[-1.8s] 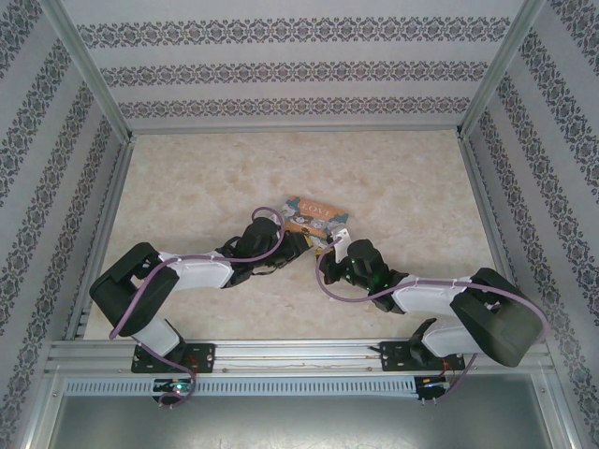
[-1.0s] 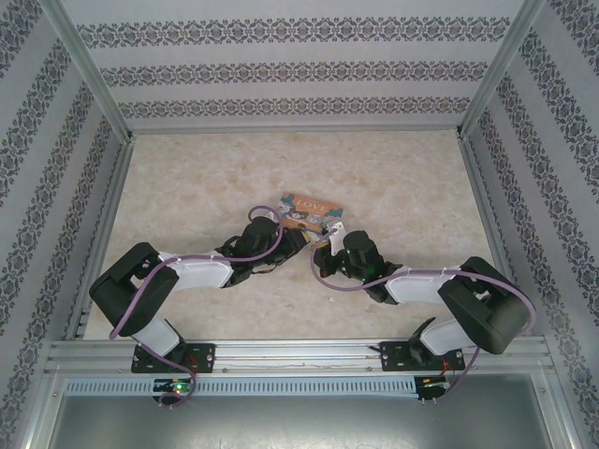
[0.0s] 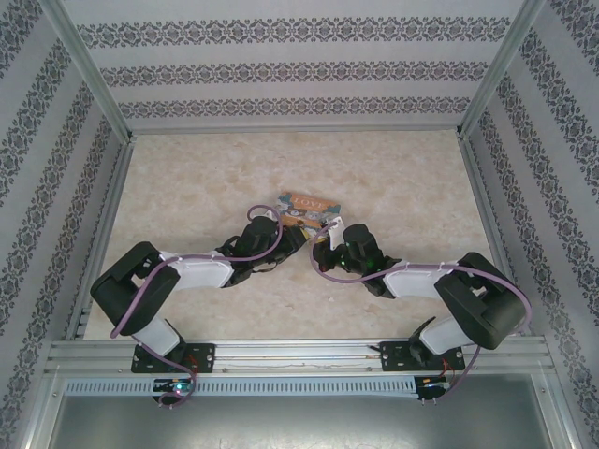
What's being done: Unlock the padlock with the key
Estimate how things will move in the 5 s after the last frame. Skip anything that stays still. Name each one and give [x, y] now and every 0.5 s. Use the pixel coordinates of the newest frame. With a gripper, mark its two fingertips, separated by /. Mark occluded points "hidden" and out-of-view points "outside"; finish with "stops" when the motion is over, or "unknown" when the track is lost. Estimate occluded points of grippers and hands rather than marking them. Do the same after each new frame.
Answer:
small blue padlock: [307, 235] [307, 239] [307, 241] [306, 243] [306, 245] [304, 247] [302, 250] stops
small silver key: [314, 240] [313, 245] hidden hidden hidden hidden [308, 258] stops
robot's left gripper: [303, 240]/[306, 238] [303, 245]/[306, 243] [305, 249]/[307, 247] [303, 251]/[308, 248] [297, 251]/[306, 245] [264, 245]/[277, 240] [268, 259]/[277, 252] [285, 261]/[290, 254] [289, 256]/[293, 250] [295, 256]/[298, 249] [299, 255]/[301, 250]
robot's right gripper: [309, 245]/[309, 245] [310, 251]/[310, 250] [311, 254]/[311, 254] [311, 256]/[311, 256] [310, 254]/[310, 254] [308, 257]/[308, 257] stops

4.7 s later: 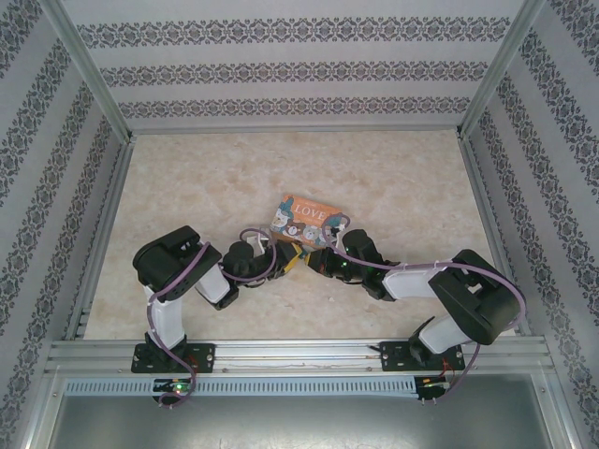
robot's right gripper: [306, 260]/[306, 260] [306, 260]/[306, 260] [304, 261]/[304, 261] [307, 259]/[310, 261] [323, 251]/[332, 250] [319, 270]/[330, 257] [317, 277]/[322, 260] [310, 271]/[313, 257] [304, 270]/[306, 259] [304, 265]/[305, 259] [302, 260]/[302, 260]

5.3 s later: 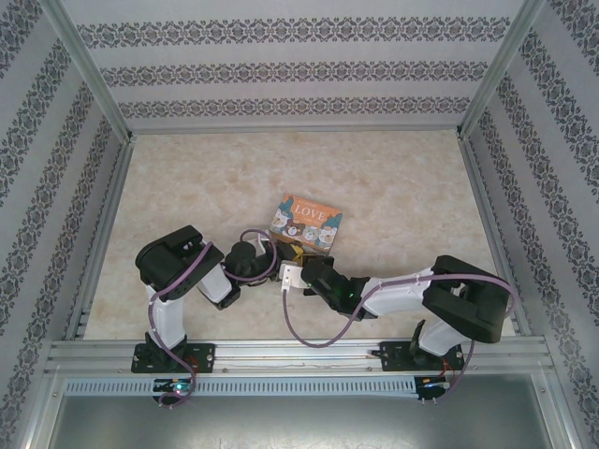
orange LOVE tin box: [306, 224] [307, 224] [308, 223] [308, 225] [314, 229] [318, 229] stops
small blue padlock: [300, 253] hidden [302, 251] [308, 253] [322, 255] [330, 256] [333, 258] [335, 260] [332, 262] stops
small silver key: [304, 260] hidden hidden [319, 263] [330, 262] [336, 264] [338, 267] [338, 271] [331, 271] [325, 271] [325, 271]
robot's left gripper: [299, 253]/[300, 252] [302, 254]/[303, 253] [303, 255]/[304, 253] [302, 256]/[305, 250] [284, 240]/[293, 235] [251, 237]/[266, 233] [246, 239]/[262, 235] [244, 239]/[262, 236] [242, 239]/[261, 236] [239, 239]/[262, 235] [251, 242]/[273, 239]
robot's right gripper: [303, 260]/[303, 260] [305, 261]/[305, 261] [306, 261]/[306, 261] [312, 264]/[312, 264] [330, 263]/[330, 263] [337, 262]/[337, 262] [337, 266]/[337, 266] [337, 272]/[337, 272] [335, 273]/[341, 275] [339, 263]/[354, 266] [336, 261]/[355, 264]

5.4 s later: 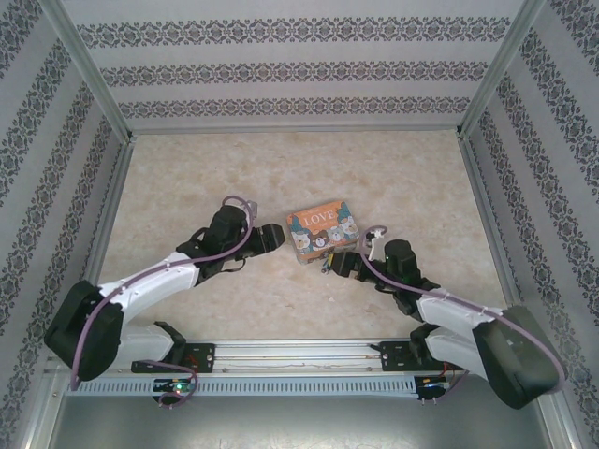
orange LOVE tin box: [322, 230] [321, 229] [319, 228] [318, 226] [317, 226] [316, 225] [315, 225] [314, 225] [312, 225] [309, 224] [308, 222]
small blue padlock: [329, 263] [328, 262] [325, 261] [323, 259] [319, 259] [321, 260] [323, 259] [325, 258] [326, 256] [324, 251] [324, 248]
small silver key: [325, 271] [324, 270] [322, 269] [320, 268] [316, 267] [318, 268] [321, 268] [323, 267] [324, 265] [321, 261] [320, 256]
robot's left gripper: [266, 240]/[283, 235] [280, 235]/[294, 230] [289, 238]/[300, 233] [289, 238]/[300, 233] [289, 239]/[300, 234] [287, 239]/[298, 234] [287, 239]/[298, 234] [285, 241]/[296, 237] stops
robot's right gripper: [330, 257]/[347, 261] [324, 255]/[338, 256] [320, 252]/[331, 253] [318, 250]/[327, 252] [317, 251]/[324, 252] [319, 252]/[323, 253] [322, 252]/[323, 252] [326, 252]/[326, 252] [329, 248]/[329, 248] [328, 243]/[328, 243] [329, 239]/[329, 239]

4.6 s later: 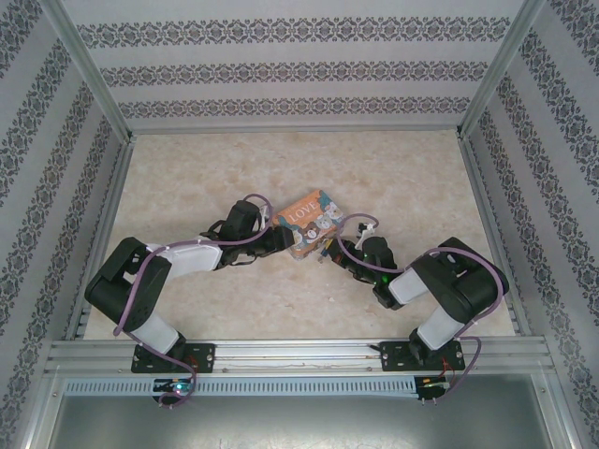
orange LOVE tin box: [309, 224] [308, 222] [310, 219] [312, 215] [315, 217] [317, 215] [325, 203] [328, 199] stops
small blue padlock: [324, 251] [324, 247] [328, 241] [333, 234] [338, 233] [345, 236] [347, 251] [345, 267] [342, 277] [340, 288] [337, 299]
small silver key: [320, 260] [320, 256] [325, 249] [330, 243] [336, 242] [342, 245] [345, 261] [344, 277] [342, 288] [340, 300] [338, 311]
robot's left gripper: [283, 245]/[294, 241] [284, 244]/[295, 240] [284, 244]/[295, 240] [284, 246]/[295, 242] [280, 254]/[292, 249] [281, 247]/[292, 242] [285, 218]/[296, 213] [282, 213]/[294, 208] [254, 213]/[270, 211] [229, 222]/[251, 224] [223, 224]/[248, 226]
robot's right gripper: [328, 243]/[328, 243] [329, 239]/[329, 239] [331, 236]/[331, 236] [339, 228]/[339, 228] [343, 227]/[343, 227] [350, 227]/[350, 227] [350, 241]/[350, 241] [346, 258]/[346, 258] [342, 269]/[342, 269] [340, 281]/[340, 281] [337, 291]/[338, 291]

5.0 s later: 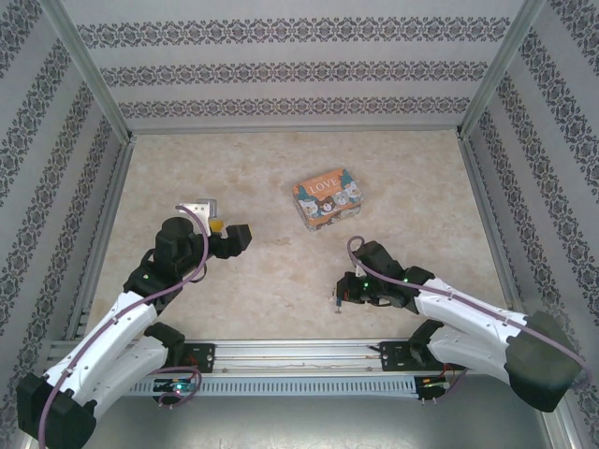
robot's left gripper: [223, 224]/[248, 226] [220, 226]/[248, 229] [218, 227]/[247, 229] [218, 226]/[247, 229] [217, 226]/[246, 228] [215, 225]/[244, 227] [192, 221]/[224, 221] [176, 225]/[211, 222] [162, 226]/[198, 221] [152, 227]/[189, 218] [157, 232]/[194, 224]
robot's right gripper: [338, 292]/[338, 292] [336, 296]/[336, 296] [332, 297]/[333, 297] [331, 296]/[332, 296] [329, 294]/[336, 295] [331, 288]/[340, 290] [339, 269]/[354, 271] [344, 252]/[371, 250] [364, 231]/[397, 231] [388, 221]/[423, 223] [388, 228]/[421, 228]

